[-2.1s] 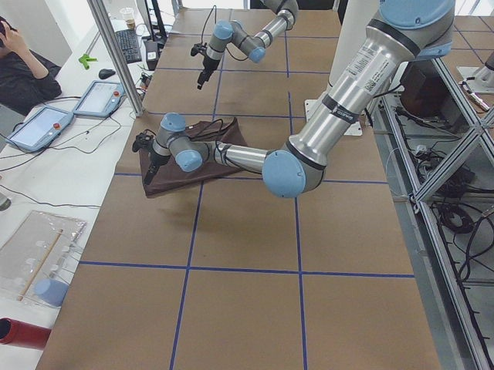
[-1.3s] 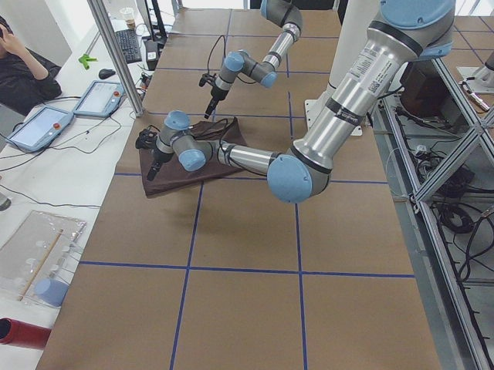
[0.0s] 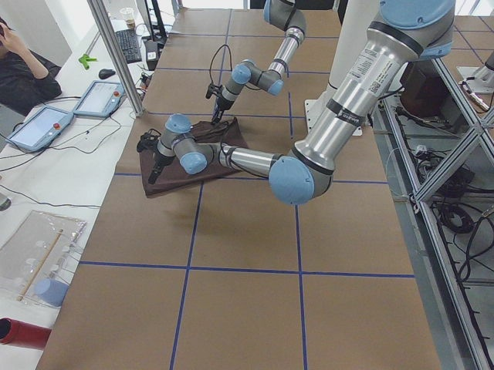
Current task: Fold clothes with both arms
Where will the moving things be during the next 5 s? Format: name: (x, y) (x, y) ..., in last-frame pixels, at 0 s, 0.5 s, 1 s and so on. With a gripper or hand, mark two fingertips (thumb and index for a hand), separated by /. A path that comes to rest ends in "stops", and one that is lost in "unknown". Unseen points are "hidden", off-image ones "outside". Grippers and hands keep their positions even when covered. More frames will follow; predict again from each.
dark brown shirt: (193, 155) (193, 155) (194, 154) (200, 148) (214, 137) (232, 123) (242, 114) stops
hand on the right: (1, 36)/(2, 23) (2, 33)/(5, 22) (3, 31)/(8, 22) (4, 30)/(8, 20) (5, 30)/(9, 20) (6, 29)/(11, 21) (9, 29)/(14, 21) (14, 31)/(17, 21) (13, 36)/(15, 27) (7, 40)/(7, 33) (5, 37)/(6, 29)
robot's left gripper: (151, 183)/(159, 168) (152, 183)/(160, 168) (151, 183)/(160, 168) (152, 179)/(160, 165) (154, 177)/(162, 162) (155, 175)/(163, 160) stops
robot's right gripper: (212, 125)/(213, 120) (212, 124)/(213, 121) (212, 122)/(212, 122) (214, 116)/(214, 116) (238, 103)/(238, 103) (260, 91)/(260, 91) (267, 93)/(267, 90) (276, 98)/(272, 90) (278, 99)/(275, 95) (281, 100)/(279, 97) (282, 101)/(281, 98)

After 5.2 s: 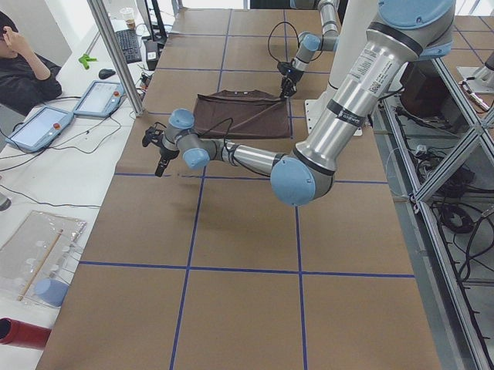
hand on the right: (5, 35)/(5, 27) (3, 34)/(5, 24) (8, 32)/(9, 23) (13, 30)/(14, 22) (18, 29)/(18, 21) (11, 34)/(11, 25) (4, 39)/(3, 30) stops
robot's right gripper: (283, 101)/(281, 98) (283, 101)/(281, 98) (283, 101)/(281, 98) (283, 102)/(281, 99) (281, 102)/(279, 98) (280, 100)/(278, 96) (280, 99)/(279, 97) (280, 97)/(280, 97) (281, 92)/(281, 92) stops

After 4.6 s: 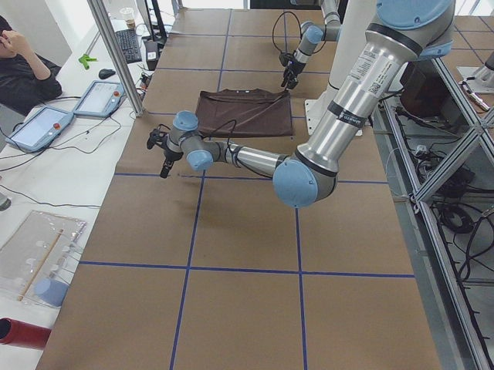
robot's left gripper: (163, 177)/(170, 161) (163, 177)/(171, 162) (164, 177)/(171, 162) (165, 177)/(172, 162) (165, 179)/(172, 163) (165, 177)/(173, 162) (166, 176)/(173, 160) (173, 166)/(179, 149) (224, 143)/(225, 125) (269, 134)/(264, 120) (285, 133)/(280, 123)
robot's right gripper: (284, 93)/(282, 87) (285, 99)/(280, 90) (281, 97)/(280, 94) (281, 96)/(280, 94) (281, 94)/(281, 94) (281, 90)/(281, 90) (286, 91)/(286, 89) (288, 89)/(286, 82) (285, 81)/(284, 78) (276, 76)/(277, 74) (274, 75)/(275, 73)

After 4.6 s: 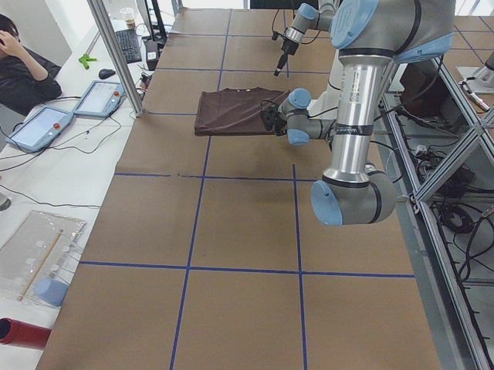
robot's left gripper: (274, 133)/(269, 121) (287, 133)/(282, 124) (292, 134)/(287, 125) (293, 133)/(288, 124) (291, 129)/(290, 126) (291, 128)/(290, 127) (291, 126)/(290, 125) stops
robot's right gripper: (275, 76)/(276, 73) (274, 75)/(275, 73) (274, 75)/(275, 73) (274, 75)/(275, 73) (274, 76)/(275, 73) (274, 77)/(275, 74) (272, 83)/(276, 79) (273, 91)/(278, 86) (277, 96)/(281, 90) stops

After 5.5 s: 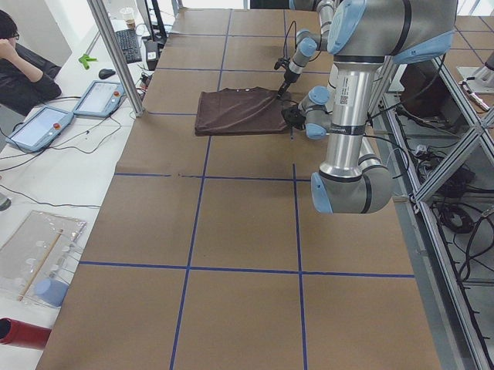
hand on the right: (2, 48)/(5, 39) (2, 47)/(5, 39) (2, 47)/(4, 38) (2, 45)/(4, 37) (6, 41)/(9, 32) (10, 37)/(14, 27) (13, 34)/(16, 24) (3, 42)/(5, 29) stops
robot's left gripper: (290, 125)/(290, 124) (290, 124)/(290, 124) (292, 114)/(292, 113) (302, 91)/(302, 91) (296, 92)/(296, 92) (269, 101)/(269, 100) (239, 112)/(239, 112) (225, 127)/(225, 126) (224, 132)/(223, 127) (221, 136)/(222, 121) (220, 136)/(221, 121)
robot's right gripper: (277, 99)/(281, 94) (278, 97)/(279, 97) (278, 94)/(278, 94) (286, 75)/(287, 74) (286, 76)/(286, 75) (263, 81)/(263, 81) (243, 93)/(244, 93) (238, 100)/(238, 100) (236, 101)/(239, 99) (240, 107)/(245, 98) (246, 114)/(247, 102)

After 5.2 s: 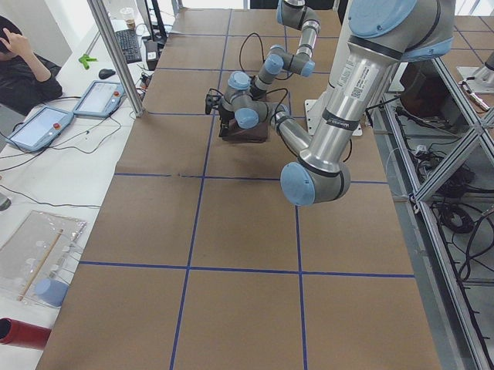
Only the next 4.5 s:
dark brown shirt: (245, 119) (245, 119) (245, 119) (244, 119) (243, 119) (241, 120) (237, 121) (232, 123) stops
hand on the right: (2, 40)/(5, 29) (1, 47)/(0, 36) (1, 49)/(0, 39) (1, 51)/(0, 42) (1, 52)/(0, 43) (1, 51)/(0, 41) (1, 49)/(1, 38) (1, 46)/(2, 34) (1, 47)/(2, 36) (1, 52)/(0, 44)
robot's left gripper: (220, 136)/(221, 121) (220, 136)/(221, 121) (221, 136)/(222, 120) (222, 135)/(223, 120) (232, 136)/(233, 121) (240, 137)/(241, 124) (235, 142)/(236, 129) (218, 142)/(218, 129) (200, 145)/(200, 133) (196, 143)/(198, 130)
robot's right gripper: (246, 114)/(247, 103) (240, 112)/(240, 99) (220, 103)/(222, 90) (206, 94)/(208, 82) (206, 94)/(207, 83) (206, 94)/(207, 83) (206, 94)/(207, 83) (208, 93)/(209, 81) (213, 93)/(214, 82) (224, 104)/(224, 93)

